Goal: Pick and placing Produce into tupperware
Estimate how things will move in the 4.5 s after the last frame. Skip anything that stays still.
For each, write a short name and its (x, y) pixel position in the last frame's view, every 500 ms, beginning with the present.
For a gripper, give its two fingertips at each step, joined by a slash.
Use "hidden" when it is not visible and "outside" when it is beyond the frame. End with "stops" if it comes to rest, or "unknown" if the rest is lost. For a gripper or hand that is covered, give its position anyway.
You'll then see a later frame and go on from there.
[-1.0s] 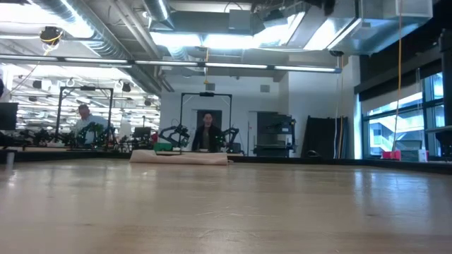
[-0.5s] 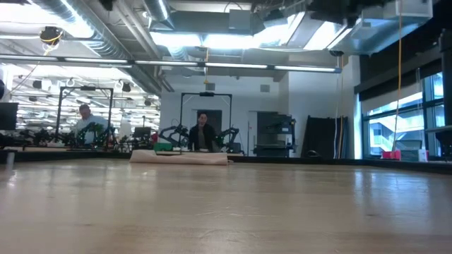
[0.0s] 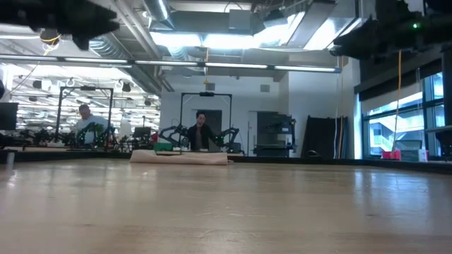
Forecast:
robot's left gripper: (120, 25)/(117, 16) (123, 54)/(121, 45) (127, 70)/(125, 62) stops
robot's right gripper: (335, 42)/(337, 50) (342, 57)/(343, 65) (345, 55)/(346, 63) (343, 78)/(344, 85) (343, 87)/(344, 94) stops

